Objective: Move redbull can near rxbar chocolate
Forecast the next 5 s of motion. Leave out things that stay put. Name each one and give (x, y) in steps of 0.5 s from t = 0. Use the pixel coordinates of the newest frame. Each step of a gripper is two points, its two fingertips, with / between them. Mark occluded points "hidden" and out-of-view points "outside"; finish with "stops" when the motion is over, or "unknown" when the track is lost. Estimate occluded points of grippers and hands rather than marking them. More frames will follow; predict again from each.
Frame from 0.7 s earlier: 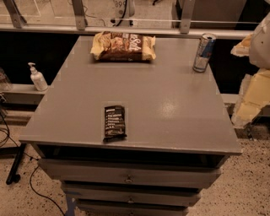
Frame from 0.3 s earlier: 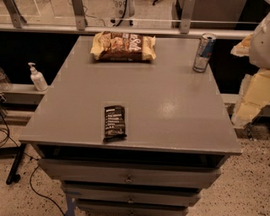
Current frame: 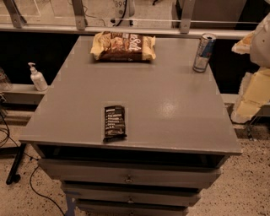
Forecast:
blue and silver Red Bull can: (204, 53) (204, 53) (204, 53) (204, 53) (204, 53) (204, 53) (204, 53) (204, 53) (198, 49) (192, 46) (183, 50)
robot gripper with yellow fingers: (236, 119)/(234, 49) (232, 97)/(242, 32) (224, 78)/(246, 22) (215, 62)/(246, 18) (209, 55)/(242, 24) (203, 52)/(232, 30) (198, 50)/(215, 35) (195, 47)/(201, 40) (190, 42)/(194, 37) (184, 38)/(188, 34) (175, 44)/(179, 39)

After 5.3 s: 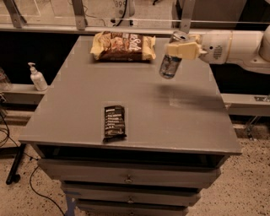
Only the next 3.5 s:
blue and silver Red Bull can: (174, 55) (159, 63) (144, 72) (133, 78) (128, 81) (125, 83) (123, 84) (121, 84)
robot gripper with yellow fingers: (166, 49)/(170, 44) (151, 59)/(155, 52) (136, 68)/(139, 60) (124, 75)/(127, 66) (119, 78)/(123, 66) (117, 82)/(123, 66) (121, 88)/(130, 63) (126, 94)/(138, 60)

